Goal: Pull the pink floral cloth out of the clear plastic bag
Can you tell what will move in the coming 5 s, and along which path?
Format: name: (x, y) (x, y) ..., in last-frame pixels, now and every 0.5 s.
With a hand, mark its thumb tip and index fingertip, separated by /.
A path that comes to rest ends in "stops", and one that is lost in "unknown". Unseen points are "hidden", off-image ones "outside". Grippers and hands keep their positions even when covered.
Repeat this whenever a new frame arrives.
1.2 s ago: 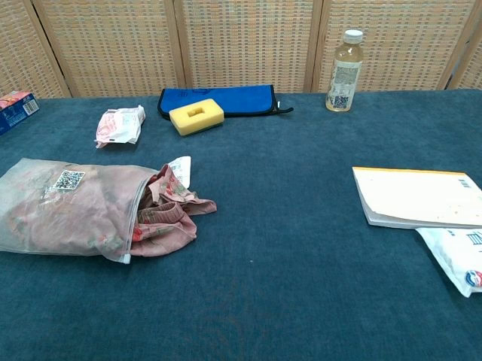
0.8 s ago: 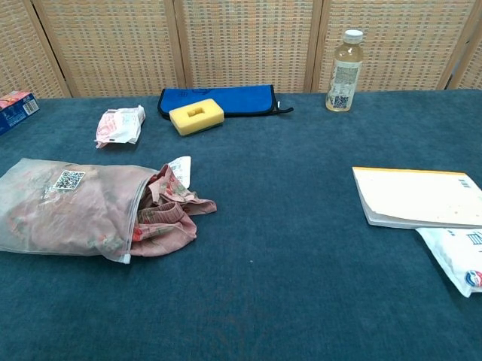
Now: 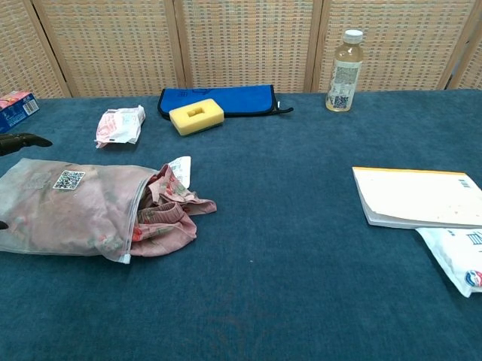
clear plastic bag: (66, 209) (67, 210) (81, 190) (139, 126) (209, 89) (244, 81) (264, 80) (277, 82) (283, 84) (288, 82) (283, 94)
pink floral cloth: (111, 210) (113, 210) (130, 193) (197, 129) (267, 76) (301, 59) (319, 59) (327, 61) (331, 65) (332, 66) (322, 81)
left robot hand: (7, 226)/(51, 144) (40, 227)/(73, 156) (62, 189)/(81, 147) (117, 130)/(131, 77) (189, 103)/(182, 55) (221, 96)/(207, 54) (238, 96)/(224, 54) (249, 98)/(234, 58) (254, 100)/(239, 60) (258, 96)/(243, 55) (252, 106)/(239, 62)
right robot hand: outside outside outside outside outside outside outside (400, 57)/(403, 1) (364, 54)/(354, 4) (354, 44)/(349, 7) (349, 55)/(353, 20)

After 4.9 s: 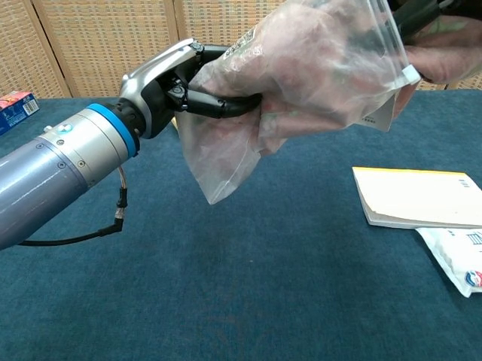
clear plastic bag: (294, 84) (240, 132) (244, 194) (253, 217) (254, 220) (253, 221) (252, 220) (247, 216) (202, 199) (105, 170) (49, 166)
pink floral cloth: (333, 69) (277, 129) (286, 190) (294, 213) (294, 215) (294, 215) (293, 214) (291, 211) (306, 199) (342, 184) (359, 190)
left robot hand: (261, 98)/(246, 54) (218, 139)/(213, 94) (181, 167)/(187, 118) (144, 180)/(170, 124) (151, 199)/(184, 157) (166, 211)/(192, 183) (166, 214)/(188, 189) (162, 209)/(183, 184) (121, 183)/(141, 160) (66, 149)/(85, 130) outside
right robot hand: (359, 41)/(361, 6) (313, 111)/(317, 77) (327, 176)/(332, 147) (338, 198)/(343, 170) (341, 201)/(345, 174) (340, 202)/(345, 175) (340, 200)/(345, 173) (344, 196)/(346, 170) (373, 178)/(371, 152) (421, 150)/(419, 125) (459, 146)/(454, 98)

